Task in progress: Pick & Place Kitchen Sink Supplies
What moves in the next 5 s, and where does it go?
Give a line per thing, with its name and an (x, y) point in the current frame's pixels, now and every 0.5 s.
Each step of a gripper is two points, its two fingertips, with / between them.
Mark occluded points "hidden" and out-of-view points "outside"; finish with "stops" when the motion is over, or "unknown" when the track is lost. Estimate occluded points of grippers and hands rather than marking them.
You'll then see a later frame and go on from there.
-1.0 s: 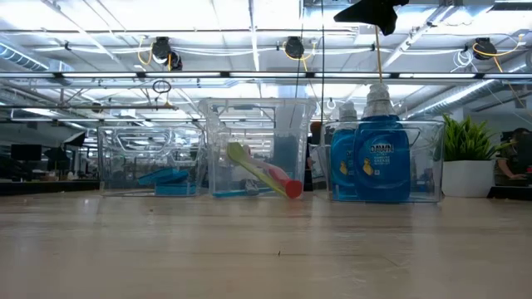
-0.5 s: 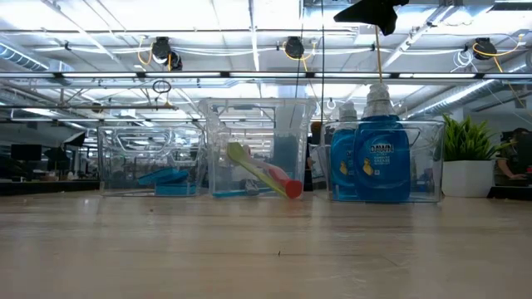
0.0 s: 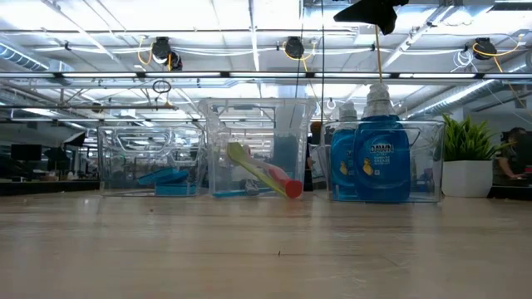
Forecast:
blue sponge: hidden hidden (170, 58) (177, 99) (172, 145) (169, 155) (168, 160) (162, 165) stops
robot's left gripper: outside (160, 8)/(160, 8) (156, 60)/(156, 60) (169, 98)/(169, 98) (169, 145)/(170, 145) (165, 154)/(165, 154) (161, 155)/(168, 154) (164, 114)/(181, 101) (157, 2)/outside outside outside
robot's right gripper: outside/(334, 19) outside/(334, 19) outside/(334, 19) outside/(334, 19) outside/(334, 19) (331, 0)/(334, 19) (331, 0)/(334, 19) outside/(334, 19) outside/(335, 18) outside/(360, 5) outside/(382, 13)

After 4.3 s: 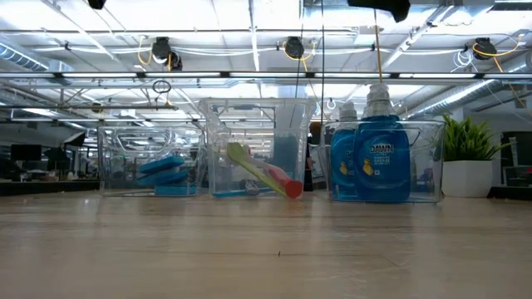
robot's left gripper: outside outside outside outside (132, 56)/(119, 35) (131, 83)/(121, 66) (132, 100)/(124, 84) stops
robot's right gripper: outside/(347, 3) outside/(373, 6) (394, 7)/(393, 26) (404, 30)/(402, 50) (405, 46)/(403, 65) (401, 64)/(398, 82) (407, 70)/(401, 89) (405, 80)/(401, 97) (414, 71)/(404, 90) stops

